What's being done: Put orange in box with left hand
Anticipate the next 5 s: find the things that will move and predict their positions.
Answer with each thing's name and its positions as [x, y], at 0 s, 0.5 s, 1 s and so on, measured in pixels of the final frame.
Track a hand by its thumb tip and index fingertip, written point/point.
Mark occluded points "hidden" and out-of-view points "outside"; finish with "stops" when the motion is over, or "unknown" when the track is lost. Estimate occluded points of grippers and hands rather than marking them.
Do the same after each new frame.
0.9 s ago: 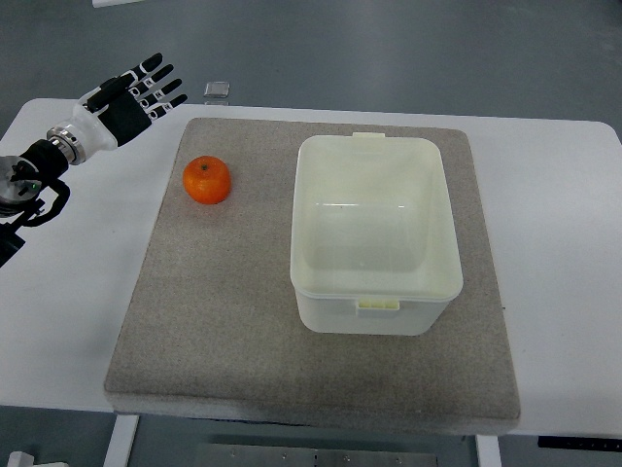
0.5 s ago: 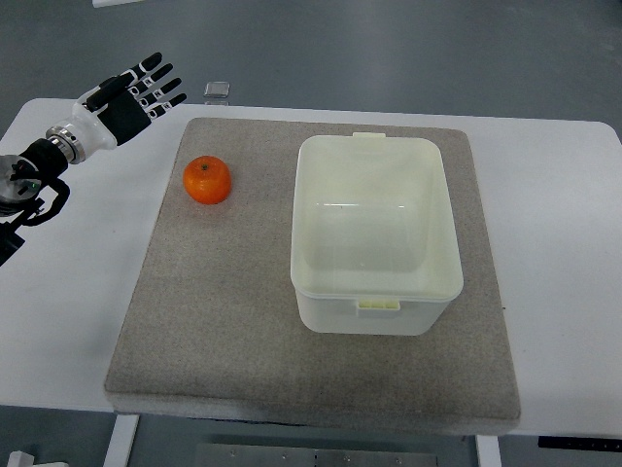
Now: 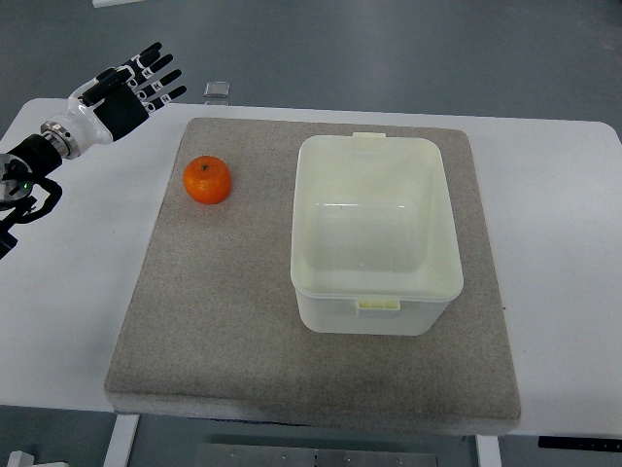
orange: [207, 180] [207, 180] [207, 180] [207, 180] [207, 180] [207, 180] [207, 181] [207, 177] [226, 141] [290, 114] [350, 179]
black and white robot hand: [128, 73]/[159, 45] [178, 117]/[194, 68] [189, 157]/[209, 94] [187, 181]/[218, 120] [197, 196]/[233, 144] [205, 206]/[243, 165] [206, 207]/[240, 172] [202, 204]/[235, 173] [221, 171]/[258, 141] [281, 150]/[329, 118] [335, 212]/[386, 187]

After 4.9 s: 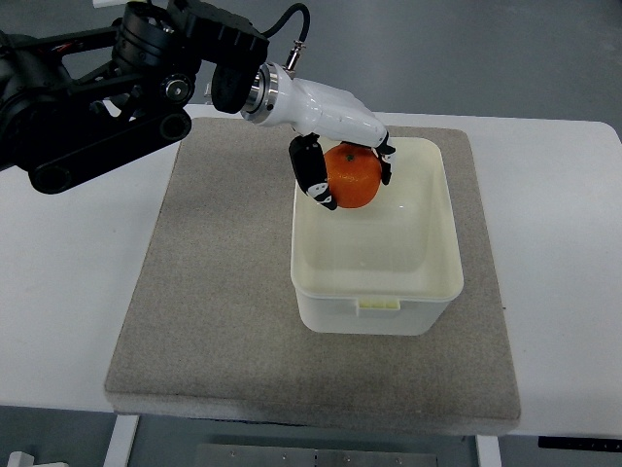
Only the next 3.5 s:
orange: [350, 175] [351, 198] [353, 206] stops
black and white robot hand: [334, 208]/[387, 183] [336, 229]/[384, 205] [344, 217]/[402, 175] [322, 150]/[376, 83] [231, 73]/[243, 9] [177, 79]/[175, 40] [149, 84]/[154, 61] [138, 85]/[144, 66]

